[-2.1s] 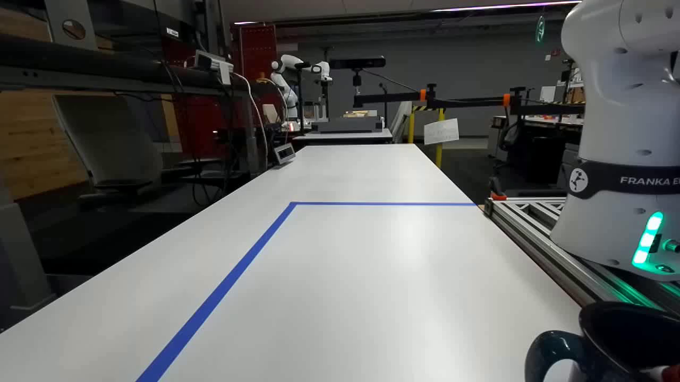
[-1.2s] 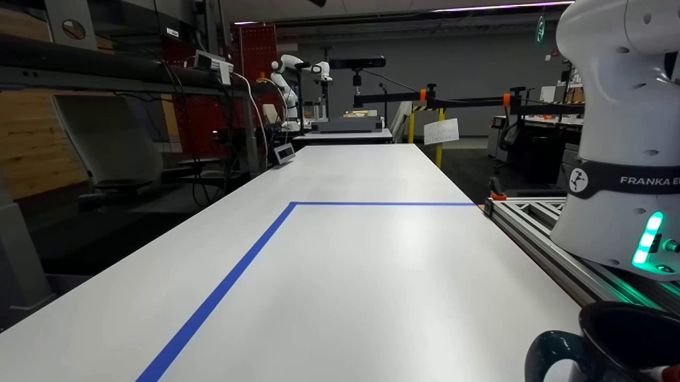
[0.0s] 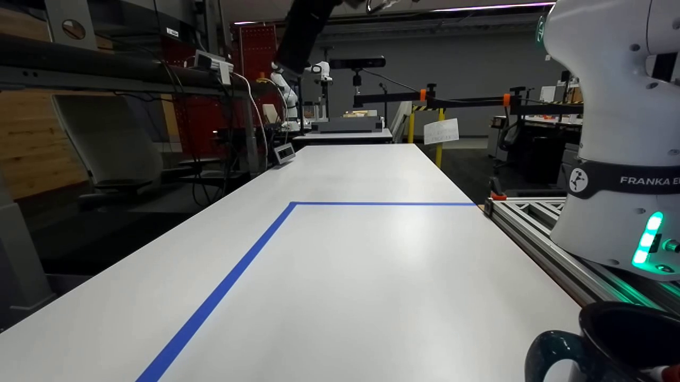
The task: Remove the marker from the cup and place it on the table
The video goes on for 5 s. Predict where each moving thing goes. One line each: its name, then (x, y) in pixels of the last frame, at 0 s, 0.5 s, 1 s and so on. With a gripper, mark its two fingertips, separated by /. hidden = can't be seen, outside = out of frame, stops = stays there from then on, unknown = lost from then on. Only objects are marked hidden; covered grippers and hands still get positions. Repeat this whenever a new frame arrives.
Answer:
gripper: (288, 69)/(341, 3) (394, 117)/(498, 70) (467, 108)/(614, 63) (453, 207)/(577, 238) (434, 249)/(560, 314) (466, 254)/(633, 324) (513, 266)/outside (555, 282)/outside (602, 302)/outside (590, 302)/outside (598, 303)/outside

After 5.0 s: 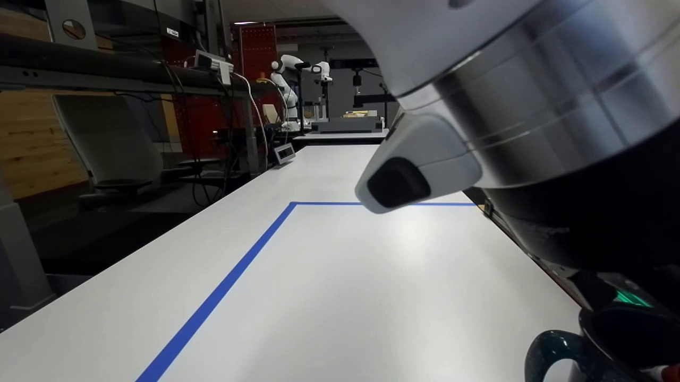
red Expo marker: (664, 376) (664, 376) (664, 376) (664, 376) (664, 376) (664, 376) (663, 374) (662, 374) (660, 371) (647, 366) (633, 361)
gripper: (598, 303)/outside (624, 300)/outside (629, 302)/outside (620, 299)/outside (614, 301)/outside (619, 305)/outside (628, 314)/outside (632, 318)/outside (639, 320)/outside (625, 316)/outside (592, 313)/(643, 356)

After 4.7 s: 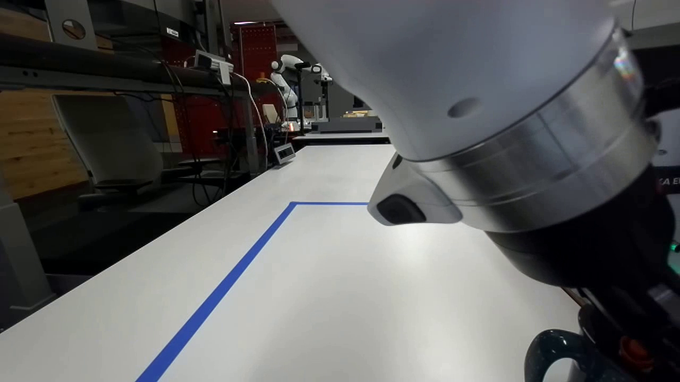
red Expo marker: (635, 363) (630, 360) (630, 357) (630, 355) (624, 331) (618, 307) (630, 286) (600, 264) (539, 237) (508, 245) (503, 275)
gripper: (609, 314)/(672, 362) (588, 312)/(634, 352) (596, 321)/(620, 341) (594, 319)/(616, 338) (584, 298)/(608, 314) (576, 261)/(601, 274) (599, 228)/(628, 237) (596, 210)/(616, 214) (509, 169)/(517, 167) (489, 190)/(491, 188) (487, 227)/(486, 229)

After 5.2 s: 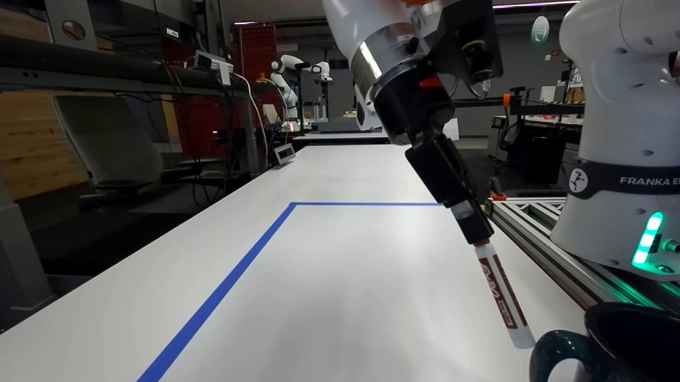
red Expo marker: (501, 286) (503, 302) (506, 303) (495, 285) (473, 274) (449, 268) (436, 268) (422, 272) (421, 268) (421, 262) (421, 262)
gripper: (484, 237)/(482, 239) (486, 256)/(483, 260) (489, 261)/(487, 266) (478, 247)/(476, 253) (449, 244)/(447, 249) (423, 244)/(421, 249) (411, 241)/(409, 246) (397, 223)/(395, 242) (396, 197)/(403, 218) (408, 176)/(423, 195) (410, 176)/(425, 195)

